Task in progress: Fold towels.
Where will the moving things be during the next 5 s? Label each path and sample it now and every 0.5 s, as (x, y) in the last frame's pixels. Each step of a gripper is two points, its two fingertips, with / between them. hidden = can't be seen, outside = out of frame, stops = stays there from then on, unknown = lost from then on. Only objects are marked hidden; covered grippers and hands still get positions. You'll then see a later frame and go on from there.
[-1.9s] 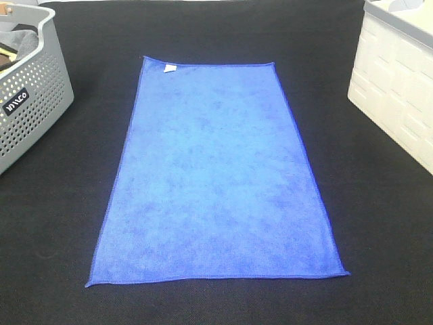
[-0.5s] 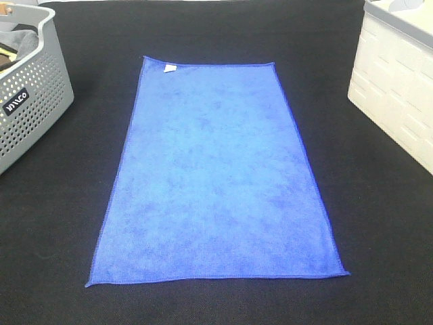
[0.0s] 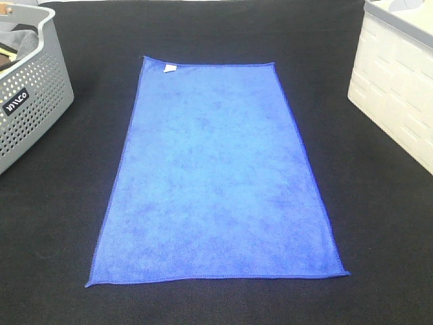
left gripper: outside outside outside outside outside outside (78, 202)/(45, 229) (107, 215)/(73, 239) (132, 220)/(97, 240) (139, 226)/(117, 238) (135, 229)/(129, 235)
right gripper: outside outside outside outside outside outside (381, 226)/(426, 237) (339, 214)/(384, 227) (316, 229)/(357, 244) (307, 237)/(332, 248) (305, 236)/(312, 240)

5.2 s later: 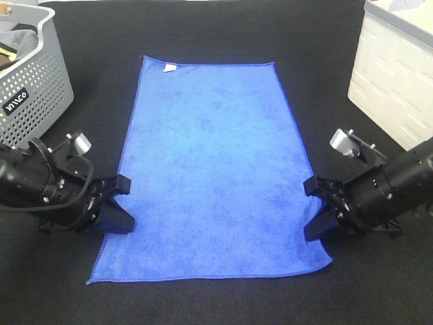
blue towel: (213, 183) (212, 183) (216, 202) (210, 221) (206, 206) (207, 166) (208, 137) (207, 135) stops
left gripper: (133, 225)/(129, 231) (125, 234)/(120, 239) (115, 242)/(111, 248) (83, 278)/(78, 284) (91, 241)/(86, 246) (123, 146)/(119, 149) (149, 77)/(142, 79) (158, 79)/(136, 85) (167, 82)/(131, 90) (154, 101)/(113, 111) (133, 123)/(88, 134)
right gripper: (305, 234)/(311, 238) (308, 223)/(312, 228) (332, 253)/(337, 259) (339, 286)/(345, 293) (328, 240)/(333, 246) (305, 151)/(309, 153) (285, 87)/(293, 89) (276, 94)/(298, 98) (268, 100)/(304, 108) (272, 115)/(311, 129) (281, 133)/(322, 145)

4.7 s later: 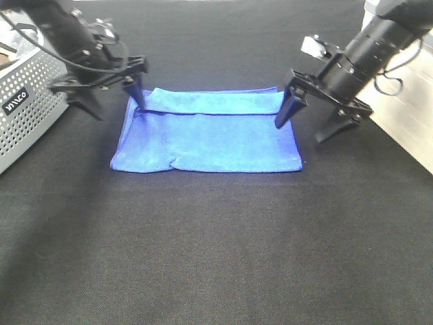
blue towel: (207, 132) (207, 132) (207, 132) (207, 132) (208, 133) (199, 161) (198, 155) (196, 138) stops
left gripper: (144, 108)/(101, 119) (123, 136)/(76, 147) (139, 142)/(97, 154) (148, 149)/(118, 158) (137, 160)/(131, 160) (107, 193)/(102, 193) (104, 160)/(100, 161) (115, 125)/(111, 125) (136, 118)/(109, 125) (131, 118)/(95, 132) (134, 127)/(96, 139)
right gripper: (277, 127)/(318, 141) (284, 139)/(326, 149) (279, 145)/(316, 154) (277, 150)/(304, 158) (284, 158)/(290, 158) (296, 187)/(302, 186) (297, 162)/(301, 162) (287, 128)/(292, 127) (271, 130)/(295, 136) (269, 124)/(304, 134) (272, 125)/(310, 135)

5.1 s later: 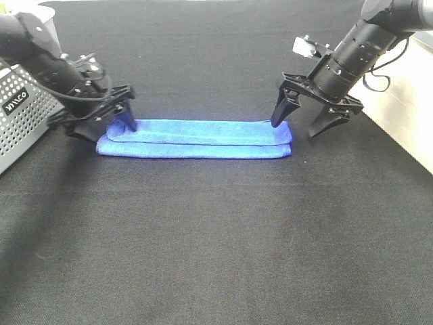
blue towel: (195, 139) (199, 139) (172, 132) (193, 131) (204, 135) (207, 137) stops
left gripper: (135, 130)/(97, 141) (136, 134)/(126, 136) (107, 100)/(102, 100) (177, 88)/(171, 88) (229, 110)/(220, 114) (257, 62)/(222, 85) (200, 27)/(169, 57) (181, 30)/(154, 59) (179, 26)/(148, 53) (168, 10)/(132, 30) outside
right gripper: (273, 126)/(311, 135) (273, 126)/(311, 135) (273, 126)/(310, 136) (271, 129)/(309, 140) (267, 129)/(304, 144) (265, 99)/(301, 119) (208, 87)/(239, 110) (196, 112)/(225, 133) (235, 108)/(266, 126) (269, 72)/(310, 85) (328, 20)/(381, 30)

